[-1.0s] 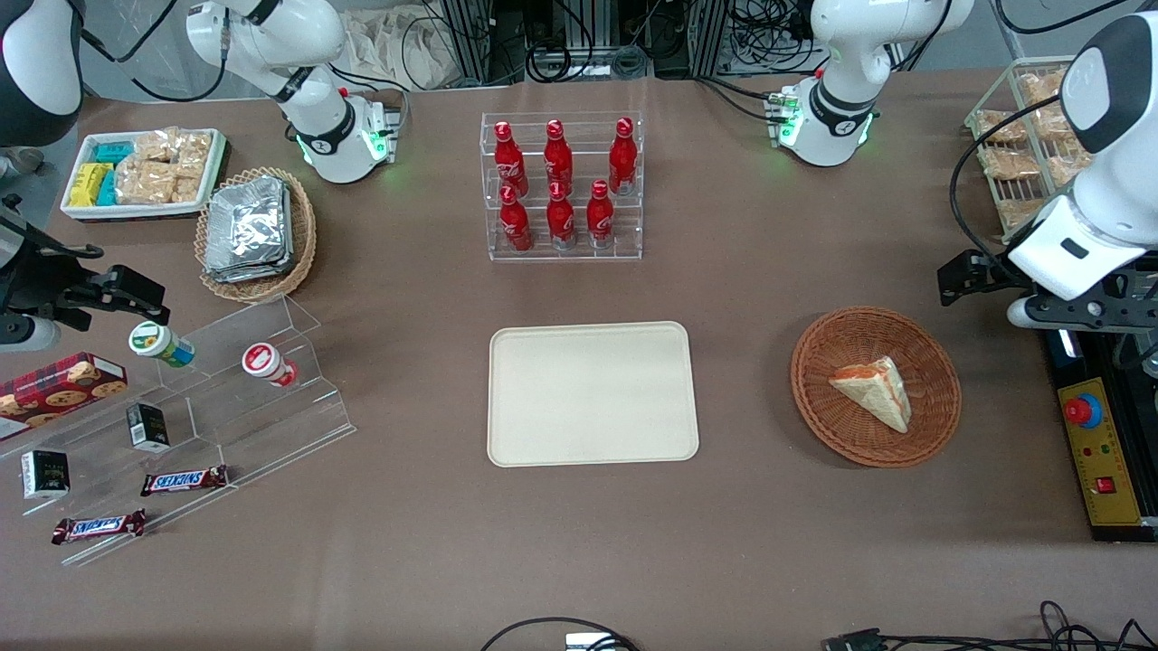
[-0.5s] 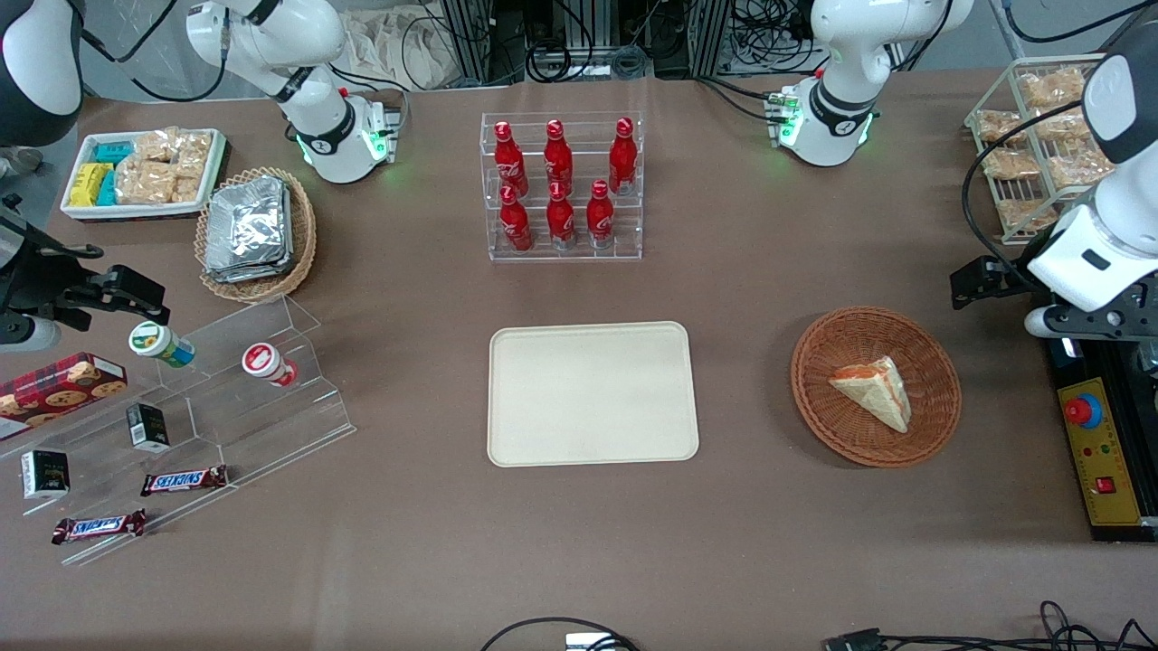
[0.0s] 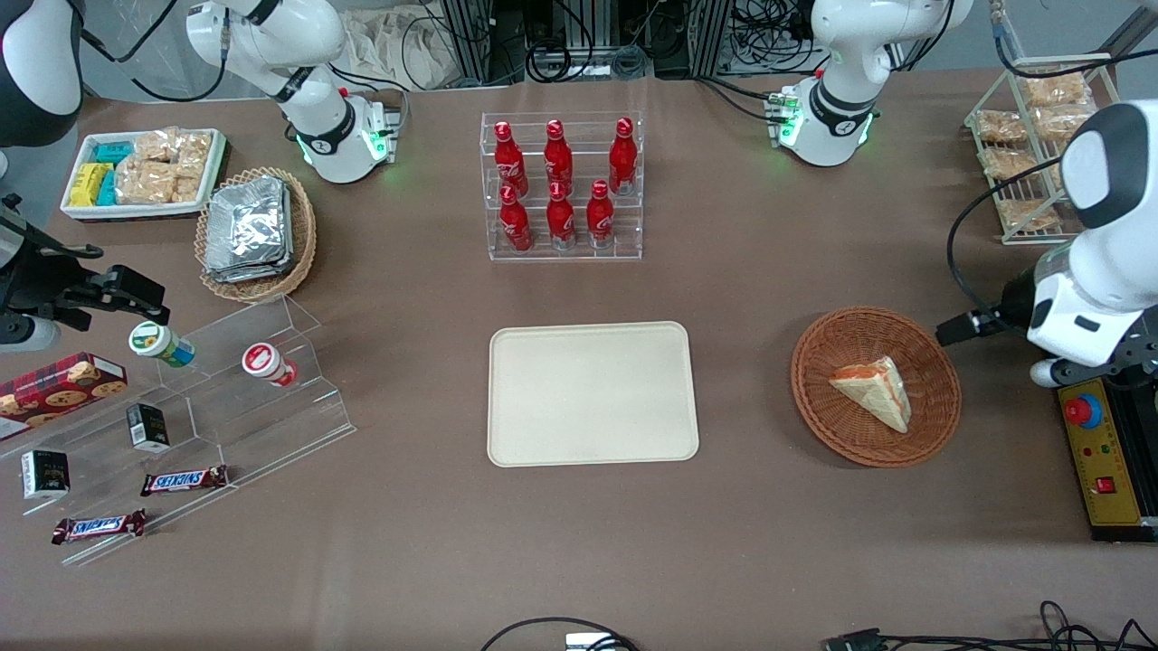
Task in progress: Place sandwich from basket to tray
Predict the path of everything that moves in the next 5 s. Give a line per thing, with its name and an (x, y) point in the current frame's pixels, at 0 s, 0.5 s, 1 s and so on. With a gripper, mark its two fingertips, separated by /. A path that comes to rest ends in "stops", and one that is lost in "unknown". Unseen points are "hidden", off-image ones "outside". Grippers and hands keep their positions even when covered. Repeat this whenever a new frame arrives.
triangular sandwich: (874, 391) (874, 391) (874, 391) (892, 392) (911, 394) (850, 384) hidden hidden hidden hidden (673, 394)
gripper: (942, 340)/(999, 321) (895, 389)/(931, 356) (866, 400)/(896, 365) (869, 398)/(885, 379) (905, 391)/(917, 378) (875, 372)/(885, 368) (718, 386)/(728, 385) (677, 381)/(689, 380) (661, 383)/(706, 380) (673, 383)/(725, 378) (768, 363)/(828, 347)

